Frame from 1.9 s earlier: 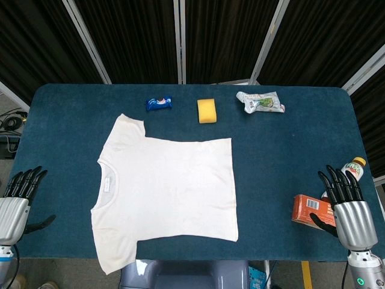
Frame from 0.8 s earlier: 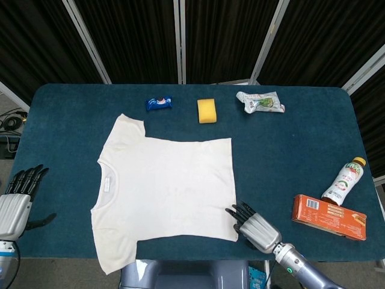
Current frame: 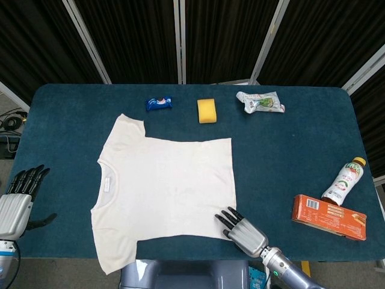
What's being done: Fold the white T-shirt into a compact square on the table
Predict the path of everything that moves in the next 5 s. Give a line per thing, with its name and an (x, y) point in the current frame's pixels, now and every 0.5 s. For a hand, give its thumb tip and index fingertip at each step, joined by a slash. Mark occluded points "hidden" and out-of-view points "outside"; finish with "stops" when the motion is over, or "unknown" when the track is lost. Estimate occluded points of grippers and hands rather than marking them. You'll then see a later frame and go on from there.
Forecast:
left robot hand: (57, 214)/(49, 169) (57, 214)/(50, 169) (57, 215)/(50, 169) (76, 223)/(78, 193) (100, 238)/(107, 222) (103, 253)/(111, 241) (100, 253)/(106, 241) (99, 251)/(103, 239) (101, 248)/(106, 239) (105, 245)/(111, 238) (108, 243)/(113, 238)
right robot hand: (231, 238)/(224, 232) (230, 237)/(224, 229) (229, 235)/(223, 228) (229, 232)/(225, 227) (229, 231)/(226, 227) stops

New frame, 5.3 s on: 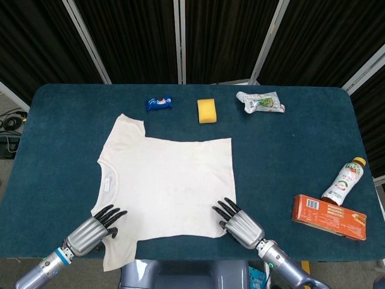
white T-shirt: (160, 190) (160, 190) (160, 190) (159, 195) (157, 205) (157, 217) (156, 220) (158, 209) (160, 197) (161, 194) (161, 192)
left robot hand: (108, 241)/(113, 238) (109, 241)/(112, 238) (107, 241)/(110, 240) (100, 251)/(104, 248) (94, 265)/(97, 261) (90, 280)/(94, 276) (89, 276)/(93, 272) (93, 243)/(97, 237) (101, 208)/(105, 201) (107, 190)/(110, 184) (110, 180)/(113, 174)
right robot hand: (226, 231)/(223, 228) (226, 231)/(223, 229) (226, 234)/(223, 231) (227, 243)/(224, 241) (230, 253)/(227, 251) (232, 265)/(228, 265) (232, 265)/(229, 264) (233, 238)/(230, 236) (233, 205)/(230, 202) (231, 186)/(228, 183) (229, 175)/(226, 172)

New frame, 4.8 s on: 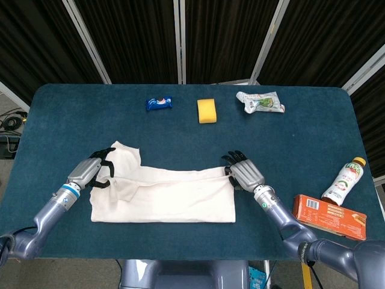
left robot hand: (109, 183)/(112, 176) (111, 176)/(114, 170) (114, 170)/(115, 164) (113, 166)/(114, 161) (113, 166)/(115, 161) (113, 167)/(114, 161) (112, 169)/(114, 162) (109, 179)/(113, 142) (104, 180)/(110, 142) (106, 183)/(115, 152) (106, 186)/(114, 166)
right robot hand: (229, 178)/(226, 175) (230, 172)/(227, 169) (230, 170)/(228, 166) (231, 169)/(229, 166) (230, 172)/(226, 163) (233, 173)/(224, 148) (252, 183)/(242, 151) (269, 197)/(262, 161) (282, 210)/(280, 171) (287, 212)/(287, 172) (288, 210)/(289, 170)

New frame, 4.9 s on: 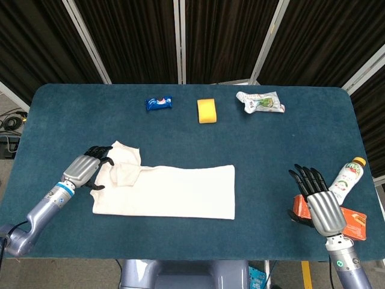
left robot hand: (105, 187)/(113, 165) (110, 184)/(118, 169) (114, 181)/(118, 176) (114, 177)/(115, 174) (115, 163)/(114, 159) (114, 153)/(112, 145) (121, 149)/(119, 123) (119, 149)/(119, 131) (122, 151)/(121, 138) (121, 152)/(119, 141) (120, 151)/(119, 143)

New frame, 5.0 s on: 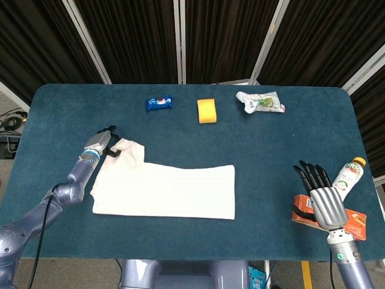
left robot hand: (120, 151)/(119, 143) (120, 153)/(119, 146) (117, 161)/(117, 154) (113, 176)/(116, 170) (108, 186)/(113, 180) (107, 191)/(113, 185) (105, 194)/(111, 184) (95, 190)/(108, 155) (80, 186)/(85, 143) (67, 188)/(63, 142) (65, 191)/(60, 146)
right robot hand: (292, 205)/(294, 166) (292, 205)/(294, 166) (292, 205)/(294, 166) (292, 205)/(294, 166) (293, 205)/(295, 166) (293, 205)/(295, 166) (293, 205)/(295, 166) (292, 206)/(295, 166) (281, 213)/(275, 174) (265, 220)/(247, 190) (253, 210)/(236, 194)

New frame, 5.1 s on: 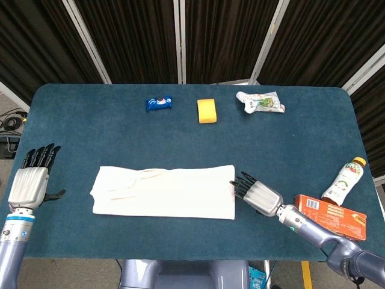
white T-shirt: (164, 192) (164, 192) (164, 192) (164, 192) (163, 192) (163, 192) (166, 192) (178, 193) (195, 195) (199, 195) (183, 195)
left robot hand: (65, 191)/(60, 146) (66, 191)/(61, 146) (67, 192)/(62, 148) (67, 192)/(63, 148) (67, 192)/(64, 148) (67, 192)/(64, 148) (68, 192)/(64, 148) stops
right robot hand: (251, 207)/(235, 194) (237, 197)/(225, 189) (229, 193)/(216, 186) (222, 190)/(209, 183) (220, 189)/(208, 182) (221, 190)/(218, 190) (227, 192)/(225, 192) (244, 195)/(242, 194) (262, 194)/(259, 193) (262, 194)/(259, 193) (222, 187)/(219, 185)

